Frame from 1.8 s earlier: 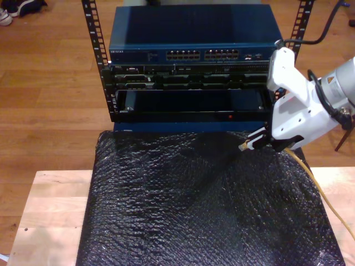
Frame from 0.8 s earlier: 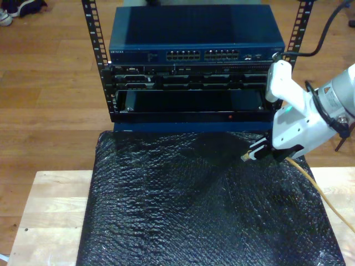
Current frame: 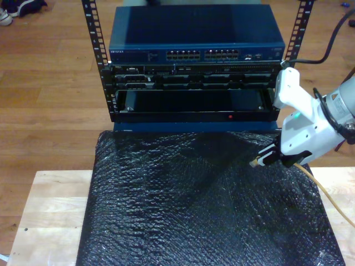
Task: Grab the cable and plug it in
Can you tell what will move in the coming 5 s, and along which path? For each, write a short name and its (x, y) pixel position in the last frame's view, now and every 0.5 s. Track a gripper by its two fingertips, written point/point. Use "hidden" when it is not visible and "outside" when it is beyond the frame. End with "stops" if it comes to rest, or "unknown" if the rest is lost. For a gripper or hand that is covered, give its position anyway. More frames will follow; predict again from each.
yellow ethernet cable: (312, 178) (312, 178) (312, 179) (312, 179) (313, 178) (314, 175) (312, 170) (308, 169) (309, 169) (316, 169) (320, 169)
robot's right gripper: (267, 163)/(267, 159) (269, 167)/(270, 163) (268, 167)/(269, 163) (268, 166)/(269, 162) (268, 165)/(268, 161) (271, 160)/(272, 157) (266, 145)/(266, 141) (260, 131)/(261, 127) (254, 109)/(254, 104) (252, 96)/(252, 92) (253, 91)/(253, 87)

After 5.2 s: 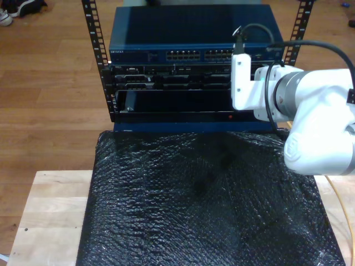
yellow ethernet cable: (321, 169) (319, 168) (312, 157) (307, 152) (306, 151) (305, 151) (301, 150) (298, 149) (294, 147) (293, 147) (292, 145)
robot's right gripper: (253, 96)/(253, 92) (248, 91)/(247, 87) (242, 84)/(241, 80) (238, 71)/(238, 67) (241, 63)/(241, 59) (241, 61)/(241, 57) (235, 56)/(235, 52) (240, 59)/(241, 55) (244, 63)/(245, 59) (245, 65)/(246, 62) (243, 62)/(243, 59)

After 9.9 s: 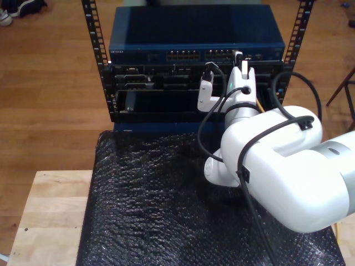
robot's right gripper: (238, 60)/(239, 57) (238, 61)/(238, 58) (233, 62)/(234, 59) (233, 62)/(233, 59) (234, 62)/(234, 58) (238, 59)/(239, 56) (238, 58)/(239, 55) (235, 55)/(236, 52) (233, 57)/(234, 53) (235, 67)/(236, 54) (243, 79)/(246, 57)

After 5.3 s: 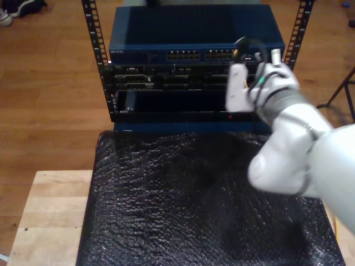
robot's right gripper: (260, 86)/(264, 60) (319, 99)/(322, 67) outside outside outside outside outside outside outside outside outside

